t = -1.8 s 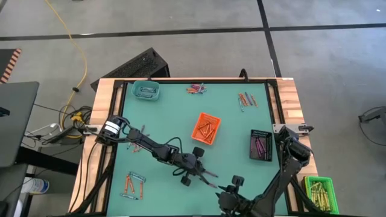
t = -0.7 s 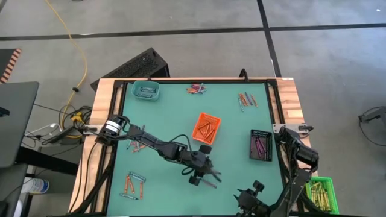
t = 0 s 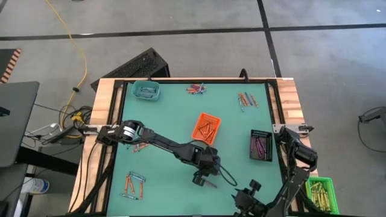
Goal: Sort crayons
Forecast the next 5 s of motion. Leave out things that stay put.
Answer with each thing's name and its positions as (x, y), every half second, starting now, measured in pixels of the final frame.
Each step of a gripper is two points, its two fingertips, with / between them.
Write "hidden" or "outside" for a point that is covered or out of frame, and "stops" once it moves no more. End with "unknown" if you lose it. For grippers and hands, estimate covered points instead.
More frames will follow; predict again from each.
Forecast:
purple crayon: (213, 172) hidden hidden (206, 182) (204, 194) (197, 183) (184, 162) (169, 149) (173, 148) (182, 154) (191, 160)
robot's left gripper: (210, 169)/(209, 170) (213, 171)/(213, 171) (215, 171)/(215, 171) (208, 173)/(208, 173) (202, 192)/(202, 192) (203, 182)/(203, 182) (181, 158)/(181, 158) (166, 145)/(166, 145) (171, 143)/(171, 143) (185, 155)/(185, 155) (191, 161)/(191, 161)
robot's right gripper: (233, 194)/(235, 189) (233, 194)/(236, 189) (230, 193)/(233, 187) (224, 188)/(227, 183) (217, 189)/(220, 184) (212, 181)/(214, 176) (215, 165)/(216, 160) (231, 152)/(232, 146) (224, 153)/(225, 147) (203, 163)/(204, 157) (200, 168)/(200, 161)

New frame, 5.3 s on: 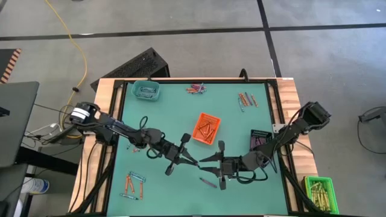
purple crayon: (197, 165) (199, 165) (200, 165) (200, 164) hidden hidden hidden (258, 146) stops
robot's left gripper: (196, 164)/(196, 164) (199, 164)/(199, 164) (200, 163)/(200, 163) (201, 160)/(200, 161) (202, 153)/(200, 160) (192, 166)/(189, 173) (189, 173)/(185, 179) stops
robot's right gripper: (200, 168)/(200, 161) (201, 170)/(200, 163) (199, 166)/(199, 162) (199, 164)/(199, 164) (204, 153)/(204, 153) (231, 141)/(231, 141) (257, 138)/(258, 138) (261, 140)/(262, 139) (257, 143)/(260, 142) (227, 173)/(228, 169) (211, 190)/(212, 184)

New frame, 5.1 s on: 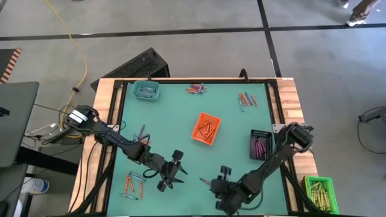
purple crayon: (208, 183) (207, 183) (207, 184) (213, 179) (228, 167) (244, 156) (259, 144) hidden hidden (260, 146) (260, 146)
robot's right gripper: (210, 189)/(211, 183) (208, 185)/(210, 180) (209, 188)/(210, 183) (210, 185)/(210, 185) (222, 172)/(222, 172) (245, 158)/(245, 158) (257, 148)/(258, 148) (257, 146)/(261, 144) (249, 133)/(253, 131) (241, 114)/(246, 112) (240, 107)/(244, 105)

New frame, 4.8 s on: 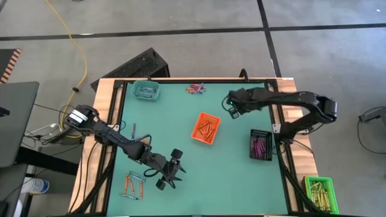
teal crayon: hidden hidden hidden hidden hidden hidden (225, 143) (215, 148) (205, 151) stops
teal crayon: (201, 88) (201, 88) (201, 88) (201, 88) (203, 88) (204, 88) (217, 93) (228, 97) (235, 100) stops
robot's left gripper: (186, 173)/(182, 179) (184, 173)/(181, 180) (184, 174)/(180, 180) (184, 173)/(181, 180) (184, 173)/(181, 180) (187, 170)/(184, 177) (198, 157)/(196, 165) (203, 143)/(202, 151) (204, 142)/(203, 151) (204, 146)/(203, 151) (202, 153)/(202, 153)
robot's right gripper: (241, 108)/(245, 105) (241, 109)/(245, 107) (242, 110)/(245, 108) (241, 113)/(243, 112) (241, 114)/(241, 114) (239, 116)/(239, 116) (230, 134)/(230, 134) (217, 153)/(217, 152) (207, 154)/(207, 154) stops

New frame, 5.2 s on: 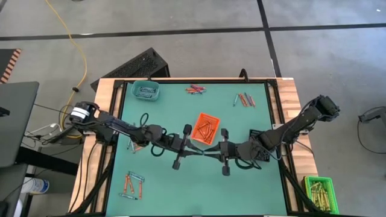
teal crayon: (203, 153) (194, 143) hidden hidden hidden hidden hidden (147, 93) stops
robot's left gripper: (202, 154)/(202, 154) (193, 141)/(193, 141) (160, 101)/(160, 101) (150, 93)/(150, 93) (145, 90)/(145, 93) (167, 90)/(168, 95) (184, 129)/(182, 134) (180, 146)/(179, 151) stops
robot's right gripper: (204, 154)/(204, 151) (206, 154)/(207, 149) (210, 152)/(210, 147) (216, 138)/(217, 133) (234, 121)/(236, 117) (245, 109)/(248, 106) (251, 105)/(254, 103) (254, 105)/(257, 103) (253, 107)/(257, 105) stops

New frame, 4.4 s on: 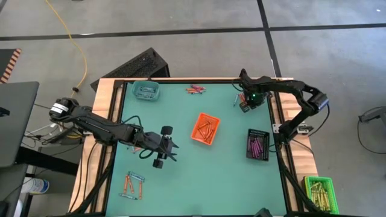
orange crayon: hidden hidden hidden (246, 93) (219, 109) (208, 116) (201, 120) (194, 124) (192, 125) hidden hidden
robot's left gripper: (179, 148)/(177, 154) (179, 148)/(177, 154) (180, 148)/(179, 153) (189, 138)/(188, 144) (193, 118)/(193, 124) (193, 114)/(193, 120) (193, 120)/(193, 126) (193, 125)/(193, 126) (193, 125)/(193, 125) (184, 107)/(184, 107) (181, 116)/(181, 117)
robot's right gripper: (254, 107)/(256, 106) (255, 107)/(255, 107) (256, 105)/(256, 105) (249, 99)/(249, 99) (221, 111)/(221, 111) (204, 123)/(204, 123) (193, 125)/(193, 125) (193, 126)/(193, 126) (195, 125)/(196, 121) (203, 126)/(204, 119) (212, 129)/(213, 123)

